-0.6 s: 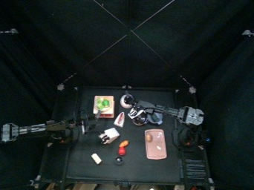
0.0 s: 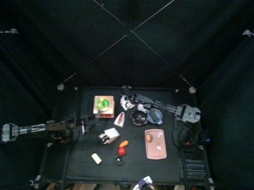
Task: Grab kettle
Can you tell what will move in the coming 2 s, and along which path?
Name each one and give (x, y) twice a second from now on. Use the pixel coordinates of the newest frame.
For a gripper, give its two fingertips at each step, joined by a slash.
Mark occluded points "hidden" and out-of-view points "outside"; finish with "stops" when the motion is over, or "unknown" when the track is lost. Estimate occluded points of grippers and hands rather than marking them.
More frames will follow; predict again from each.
robot's right gripper: (124, 107)/(130, 103) (122, 97)/(129, 93) (123, 98)/(130, 94) (125, 99)/(130, 96) (125, 97)/(130, 94)

